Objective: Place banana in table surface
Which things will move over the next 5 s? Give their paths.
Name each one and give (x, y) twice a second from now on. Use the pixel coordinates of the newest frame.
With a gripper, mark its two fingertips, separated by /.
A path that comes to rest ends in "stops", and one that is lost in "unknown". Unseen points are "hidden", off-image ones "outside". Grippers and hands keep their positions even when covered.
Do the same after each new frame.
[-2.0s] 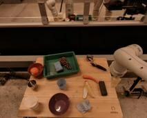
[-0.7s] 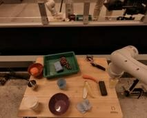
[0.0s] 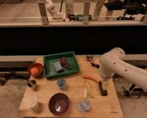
robot's right gripper: (104, 88)/(97, 72) (101, 88)/(93, 72) (99, 87)/(91, 73) (97, 88)/(89, 74) (96, 89)/(88, 75) (95, 90)/(88, 75) (95, 90)/(88, 76) (94, 91)/(88, 76) (93, 91)/(88, 77) stops

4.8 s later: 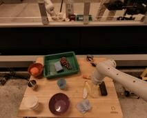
robot's right gripper: (92, 91)/(87, 77) (92, 91)/(87, 77) (91, 91)/(87, 78) (90, 90)/(87, 80) (90, 89)/(87, 80) (90, 87)/(87, 79) (90, 86)/(88, 79) (90, 85)/(88, 80) stops

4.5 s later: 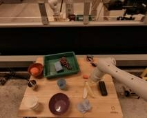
peeled yellow banana: (88, 90) (88, 90) (88, 90) (88, 91) (89, 94) (89, 94) (88, 94) (88, 94) (88, 92) (88, 90) (88, 88)
robot's right gripper: (89, 84)/(88, 80) (90, 84)/(88, 79) (90, 85)/(88, 78) (93, 89)/(85, 76) (94, 89)/(83, 77) (94, 90)/(83, 79) (94, 91)/(85, 83) (90, 88)/(88, 86) (91, 87)/(88, 84) (93, 87)/(88, 82) (94, 85)/(89, 80)

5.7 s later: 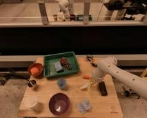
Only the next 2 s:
peeled yellow banana: (88, 86) (87, 84) (86, 81) (86, 79) (87, 78)
robot's right gripper: (92, 83)/(90, 81) (91, 81)/(90, 80) (89, 76)/(89, 75) (91, 74)/(90, 73) (91, 75)/(90, 74)

